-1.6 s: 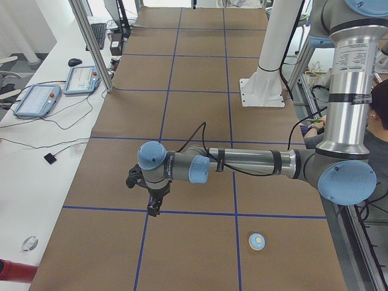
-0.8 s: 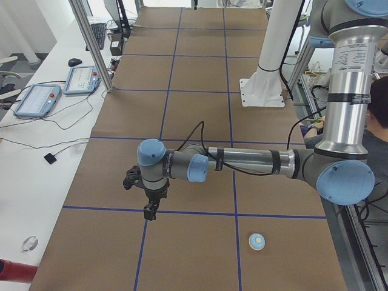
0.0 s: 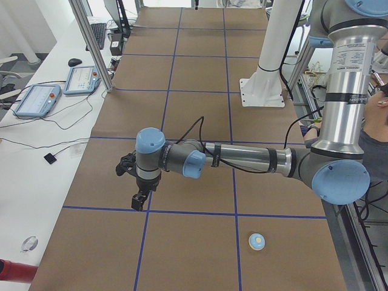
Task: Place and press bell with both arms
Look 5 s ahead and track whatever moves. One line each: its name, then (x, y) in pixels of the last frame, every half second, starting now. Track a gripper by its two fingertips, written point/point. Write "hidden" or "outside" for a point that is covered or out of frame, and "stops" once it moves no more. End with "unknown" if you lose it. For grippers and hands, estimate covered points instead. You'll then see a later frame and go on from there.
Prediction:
robot's left gripper: (140, 209)/(153, 192) (141, 211)/(153, 193) (152, 221)/(163, 202) (182, 234)/(190, 213) (206, 235)/(212, 214) (223, 239)/(227, 217) (234, 236)/(236, 216) (246, 247)/(248, 226) (253, 251)/(254, 231) (255, 251)/(257, 230) (257, 252)/(259, 232)
robot's right gripper: (195, 11)/(194, 6) (197, 12)/(196, 6) (198, 12)/(197, 7) (199, 16)/(198, 11) stops

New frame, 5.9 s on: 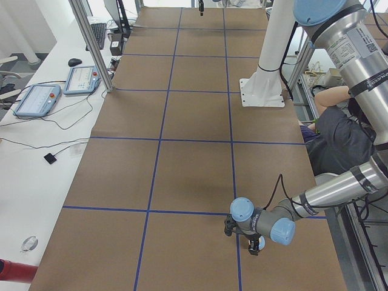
blue bell with cream button: (256, 241) (257, 241) (257, 241) (257, 241) (250, 232) (243, 223) (233, 213) (206, 194) (186, 172) (181, 141) (177, 109)
robot's left gripper: (257, 251)/(259, 232) (258, 251)/(260, 233) (258, 251)/(260, 233) (258, 250)/(260, 234) (256, 243)/(258, 228) (250, 229)/(253, 215) (233, 220)/(237, 207) (206, 204)/(210, 191) (178, 178)/(183, 167) (159, 147)/(165, 137) (169, 114)/(173, 106)

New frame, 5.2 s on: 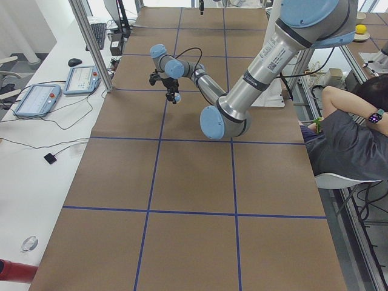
blue bell with cream button: (175, 98) (184, 89) (189, 87) (191, 88) (193, 89) stops
robot's left gripper: (175, 104)/(178, 96) (185, 92)/(186, 85) (192, 93)/(194, 87) (194, 94)/(195, 88) (195, 94)/(196, 88) (194, 94)/(196, 86) (190, 88)/(193, 80) (176, 83)/(179, 74) (166, 97)/(172, 87) (158, 127)/(169, 117) (152, 167)/(165, 155)
robot's right gripper: (200, 16)/(199, 11) (200, 16)/(199, 11) (201, 16)/(200, 11) (201, 16)/(200, 11) (201, 16)/(200, 11) (200, 16)/(199, 11) (200, 16)/(199, 11) (200, 15)/(199, 10) (199, 14)/(198, 10) (194, 12)/(192, 7) (189, 10)/(186, 6)

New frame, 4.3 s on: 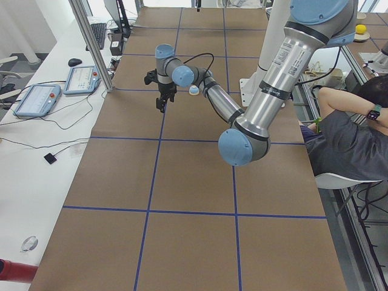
robot's left gripper: (163, 112)/(172, 102) (152, 146)/(165, 136) (159, 193)/(170, 177) (174, 229)/(180, 206) (181, 233)/(185, 208) (177, 223)/(183, 200) (175, 214)/(183, 193) stops
robot's right gripper: (197, 13)/(195, 8) (191, 11)/(189, 6) (188, 9)/(184, 6) (185, 16)/(181, 13) (180, 32)/(176, 28) (183, 48)/(180, 43) (186, 63)/(185, 58) (188, 76)/(188, 75) (192, 83)/(192, 83) (195, 85)/(195, 85) (195, 88)/(195, 88)

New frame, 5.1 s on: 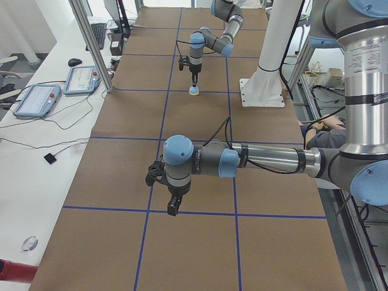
robot's right gripper: (194, 88)/(194, 88) (194, 88)/(194, 88) (194, 88)/(194, 88) (193, 86)/(193, 86) (187, 77)/(187, 77) (175, 58)/(174, 52) (172, 34)/(169, 28) (181, 16)/(178, 10) (194, 5)/outside (194, 1)/outside (192, 2)/outside

